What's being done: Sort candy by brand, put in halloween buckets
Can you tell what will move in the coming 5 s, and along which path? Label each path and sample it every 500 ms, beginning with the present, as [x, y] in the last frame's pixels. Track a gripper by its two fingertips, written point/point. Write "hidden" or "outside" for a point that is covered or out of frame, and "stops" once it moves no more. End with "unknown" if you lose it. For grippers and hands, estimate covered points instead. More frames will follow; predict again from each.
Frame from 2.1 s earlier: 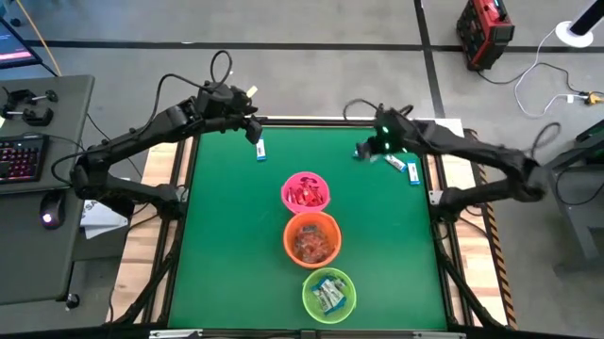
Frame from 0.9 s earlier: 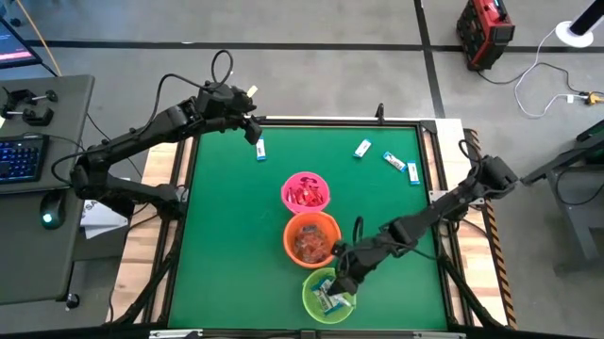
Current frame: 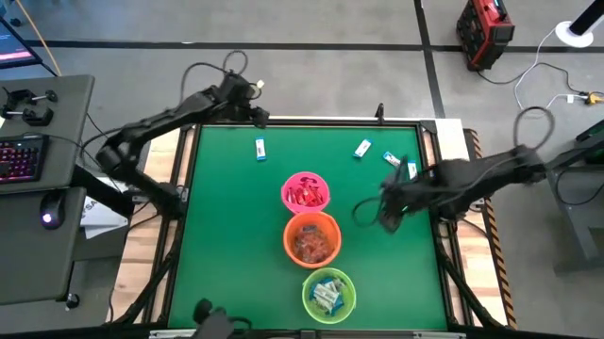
blue and white wrapped candy: [261, 149] [261, 149] [260, 149] [265, 143] [282, 171] [305, 226] [327, 283] [331, 294] stops
robot's left gripper: [254, 111]/[264, 115] [257, 142]/[268, 142] [253, 146]/[263, 144] [262, 146]/[264, 146] [277, 147]/[277, 147] [311, 248]/[311, 248] [340, 297]/[340, 298] [336, 287]/[337, 301] [309, 196]/[315, 213] [282, 152]/[291, 162] [280, 155]/[290, 165]
robot's right gripper: [381, 221]/[389, 212] [395, 189]/[405, 186] [387, 200]/[397, 197] [383, 197]/[392, 192] [390, 178]/[398, 172] [371, 188]/[377, 183] [366, 198]/[372, 192] [367, 198]/[373, 192] [375, 171]/[385, 171] [386, 155]/[395, 151] [379, 151]/[389, 149]

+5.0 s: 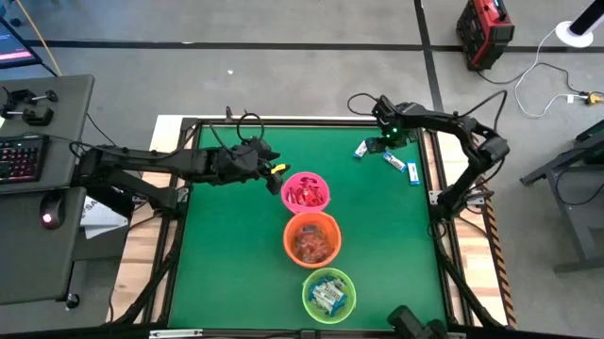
blue and white wrapped candy: [394, 162] [394, 162] [394, 162] [395, 161] [390, 169] [374, 192] [358, 215] [341, 253] [324, 294] [321, 294] [318, 295]
robot's left gripper: [280, 155]/[290, 165] [282, 162]/[290, 173] [283, 168]/[290, 180] [283, 168]/[290, 181] [283, 168]/[289, 181] [253, 143]/[261, 155] [254, 146]/[263, 157] [255, 162]/[262, 175] [255, 170]/[261, 183] stops
robot's right gripper: [379, 151]/[389, 149] [381, 152]/[392, 151] [380, 153]/[391, 154] [382, 156]/[392, 156] [390, 155]/[391, 155] [382, 143]/[382, 143] [363, 175]/[363, 175] [352, 260]/[352, 260] [332, 290]/[332, 290] [338, 288]/[338, 288] [333, 289]/[338, 278]

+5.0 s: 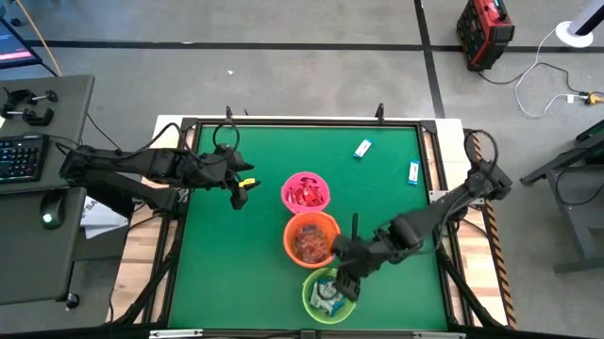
blue and white wrapped candy: [362, 149] hidden hidden hidden hidden hidden hidden [356, 176] [348, 233] [339, 291] [329, 298]
robot's left gripper: [254, 168]/[260, 181] [252, 162]/[260, 175] [248, 152]/[258, 162] [244, 142]/[256, 150] [243, 139]/[255, 147] [244, 139]/[255, 146] [244, 140]/[256, 147] [254, 159]/[263, 168] [255, 165]/[262, 176] [252, 162]/[261, 173] [252, 161]/[261, 172]
robot's right gripper: [333, 289]/[338, 278] [354, 176]/[361, 163] [365, 154]/[370, 143] [363, 160]/[366, 149] [357, 160]/[361, 150] [359, 155]/[360, 152] [362, 146]/[362, 146] [362, 164]/[362, 164] [346, 232]/[346, 232] [347, 294]/[347, 294] [343, 303]/[344, 299]

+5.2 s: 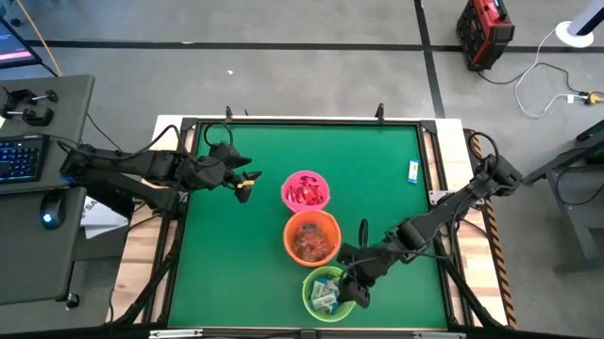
robot's left gripper: [252, 161]/[261, 172] [251, 161]/[260, 172] [248, 153]/[259, 164] [255, 155]/[266, 165] [257, 153]/[267, 165] [256, 151]/[266, 162] [256, 151]/[267, 162] [256, 151]/[266, 162] [244, 139]/[255, 151] stops
robot's right gripper: [338, 300]/[340, 291] [358, 235]/[364, 224] [395, 202]/[402, 193] [410, 177]/[418, 169] [408, 186]/[417, 181] [410, 183]/[417, 176] [412, 187]/[419, 179] [417, 183]/[417, 182] [410, 171]/[410, 171] [401, 176]/[407, 171] [406, 171]/[419, 165]

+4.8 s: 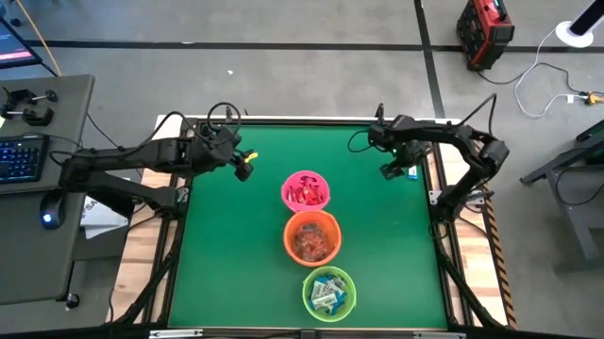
blue and white wrapped candy: [412, 168] [412, 168] hidden hidden hidden hidden hidden [371, 165] [344, 192] [338, 254] [335, 289]
robot's right gripper: [405, 174]/[416, 167] [406, 169]/[419, 165] [408, 177]/[421, 174] [404, 179]/[416, 178] [406, 178]/[409, 177] [408, 173]/[408, 173] [398, 171]/[398, 171] [370, 167]/[370, 167] [353, 196]/[353, 196] [347, 263]/[347, 263] [344, 299]/[344, 299]

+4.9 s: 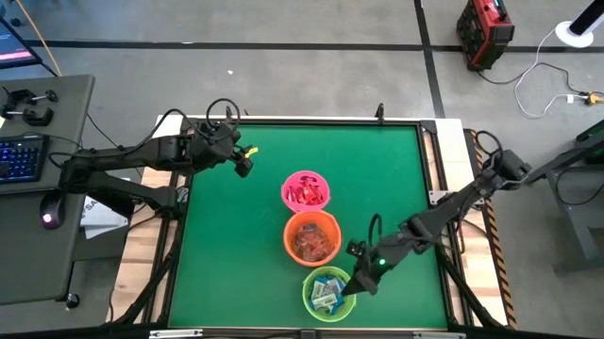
blue and white wrapped candy: [335, 288] [337, 291] [343, 298] stops
robot's left gripper: [240, 134]/[251, 145] [239, 136]/[249, 148] [231, 134]/[241, 146] [251, 164]/[252, 174] [249, 181]/[249, 181] [241, 183]/[241, 183] [239, 182]/[239, 182] [239, 182]/[239, 182] [240, 183]/[240, 183] [240, 183]/[240, 183] [233, 180]/[233, 180]
robot's right gripper: [343, 295]/[343, 295] [342, 298]/[343, 298] [327, 282]/[331, 277] [349, 244]/[350, 239] [379, 226]/[380, 226] [391, 230]/[391, 230] [387, 224]/[387, 224] [390, 195]/[390, 195] [381, 202]/[381, 202] stops

